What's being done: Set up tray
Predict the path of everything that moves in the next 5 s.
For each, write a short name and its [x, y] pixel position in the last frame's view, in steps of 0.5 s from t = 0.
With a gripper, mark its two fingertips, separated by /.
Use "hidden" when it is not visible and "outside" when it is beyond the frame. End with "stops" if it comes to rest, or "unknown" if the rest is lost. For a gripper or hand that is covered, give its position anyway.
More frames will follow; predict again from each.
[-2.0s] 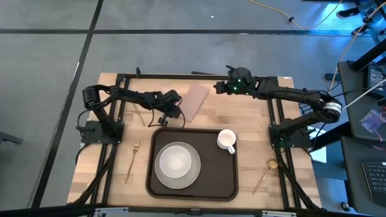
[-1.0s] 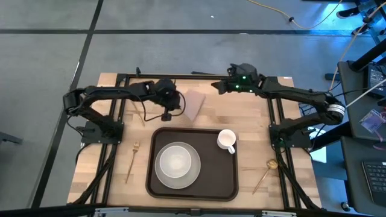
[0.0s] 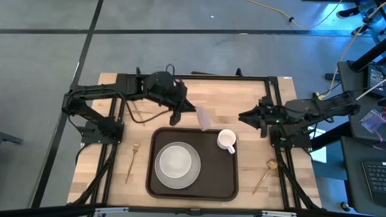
pink napkin: [203, 118] [214, 133] [222, 143] [226, 146] [223, 152] [223, 149] [220, 155] [217, 163] [217, 169] [215, 173] [213, 176]
robot's left gripper: [196, 111]/[196, 111] [214, 126]/[214, 126] [222, 135]/[222, 135] [223, 141]/[223, 141] [222, 145]/[222, 145] [220, 141]/[220, 141] [221, 147]/[221, 147] [217, 162]/[217, 162] [216, 174]/[216, 175] [213, 176]/[216, 179] [215, 172]/[217, 177]
robot's right gripper: [239, 118]/[239, 115] [243, 127]/[242, 124] [245, 134]/[244, 131] [245, 134]/[244, 131] [245, 134]/[244, 131] [246, 135]/[245, 131] [246, 135]/[245, 132] [246, 135]/[245, 132] [244, 136]/[244, 133] stops

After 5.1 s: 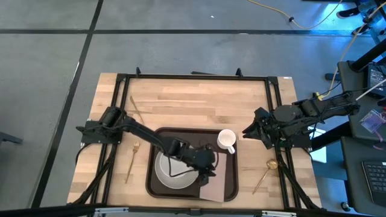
pink napkin: [213, 176] [213, 176] [213, 176] [213, 176] [213, 176] [213, 176] [213, 176] [213, 176] [214, 171] [216, 165] [217, 162]
dark brown tray: [192, 164] [192, 164] [192, 164] [192, 164] [192, 164] [192, 164] [192, 164] [192, 164] [194, 161] [196, 157] [197, 156]
white mug: [227, 140] [227, 140] [227, 140] [227, 140] [227, 140] [227, 140] [227, 140] [227, 140] [226, 136] [225, 130] [225, 127]
robot's left gripper: [215, 171]/[215, 176] [215, 164]/[213, 174] [214, 169]/[212, 178] [214, 167]/[211, 176] [214, 170]/[210, 177] [217, 167]/[214, 174] [217, 166]/[214, 173] [218, 159]/[216, 166] [218, 154]/[216, 161] [217, 147]/[217, 154] [217, 146]/[216, 153]
robot's right gripper: [243, 137]/[243, 134] [242, 134]/[242, 131] [241, 131]/[242, 128] [239, 132]/[240, 129] [237, 133]/[238, 130] [237, 134]/[238, 131] [237, 134]/[238, 131] [237, 134]/[238, 131] [237, 134]/[238, 131] [237, 134]/[238, 131] [244, 147]/[247, 145]

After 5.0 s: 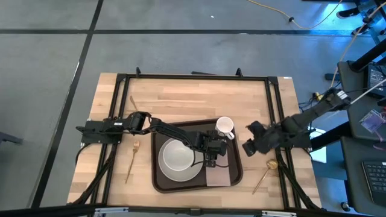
robot's right gripper: [244, 147]/[247, 145] [241, 154]/[245, 152] [237, 158]/[240, 156] [238, 157]/[241, 156] [237, 159]/[240, 158] stops

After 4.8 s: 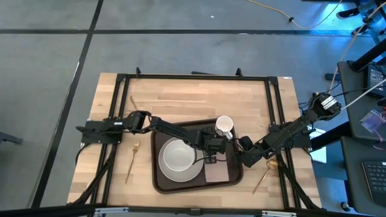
robot's left gripper: [213, 143]/[214, 149] [214, 141]/[215, 148] [220, 128]/[221, 137] [192, 117]/[195, 127] [166, 109]/[171, 118] [162, 115]/[165, 124] [162, 116]/[165, 125] [163, 116]/[166, 125] [168, 120]/[172, 129] stops
robot's right gripper: [237, 160]/[239, 159] [236, 160]/[239, 159] [235, 161]/[239, 159] [239, 155]/[245, 153] [247, 150]/[255, 149] [257, 168]/[267, 168] [266, 168]/[275, 167] [264, 173]/[273, 172] [259, 176]/[268, 175] [258, 176]/[267, 175] [259, 176]/[262, 176]

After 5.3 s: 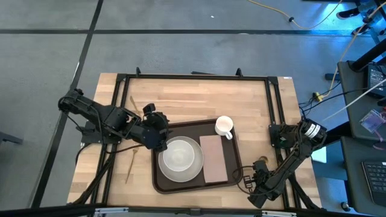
gold spoon: [261, 175] [258, 177] [251, 177] [233, 166] [221, 159] stops
robot's left gripper: [170, 122]/[172, 131] [170, 122]/[172, 131] [170, 123]/[171, 133] [162, 120]/[164, 130] [156, 120]/[157, 130] stops
robot's right gripper: [260, 176]/[261, 176] [260, 177]/[260, 177] [258, 182]/[258, 182] [227, 167]/[228, 167] [219, 159]/[220, 159] [218, 159]/[218, 159] [219, 158]/[219, 158] [221, 157]/[221, 157] [218, 158]/[222, 157] stops

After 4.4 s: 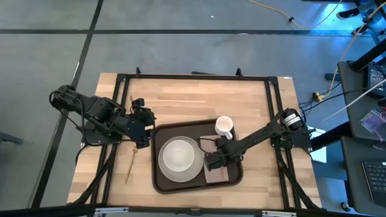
robot's left gripper: [156, 120]/[158, 129] [156, 120]/[158, 129] [156, 120]/[158, 129] [156, 120]/[158, 129] [156, 120]/[158, 129] [151, 125]/[153, 134] [141, 141]/[147, 147] [128, 160]/[136, 162] [129, 162]/[137, 163] [129, 161]/[135, 162] [132, 160]/[133, 161]
robot's right gripper: [218, 159]/[224, 158] [219, 159]/[225, 158] [220, 159]/[225, 157] [220, 158]/[225, 155] [220, 157]/[225, 155] [214, 161]/[219, 157] [234, 146]/[238, 140] [243, 140]/[246, 133] [241, 140]/[243, 133] stops

